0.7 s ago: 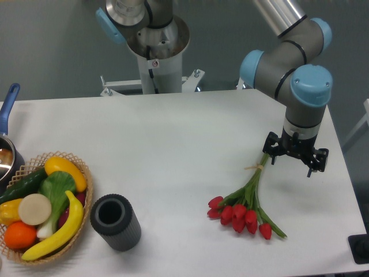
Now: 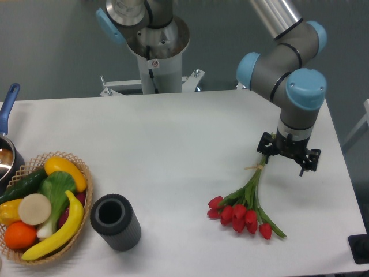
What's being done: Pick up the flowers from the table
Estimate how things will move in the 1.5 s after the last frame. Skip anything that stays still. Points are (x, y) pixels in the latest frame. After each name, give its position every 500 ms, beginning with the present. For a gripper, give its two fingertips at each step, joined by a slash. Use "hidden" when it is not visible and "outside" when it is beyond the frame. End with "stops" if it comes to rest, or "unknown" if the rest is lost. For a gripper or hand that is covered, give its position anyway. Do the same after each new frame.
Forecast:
robot gripper: (266, 163)/(301, 175) (245, 171)/(277, 185) (236, 179)/(262, 193) (241, 188)/(257, 196)

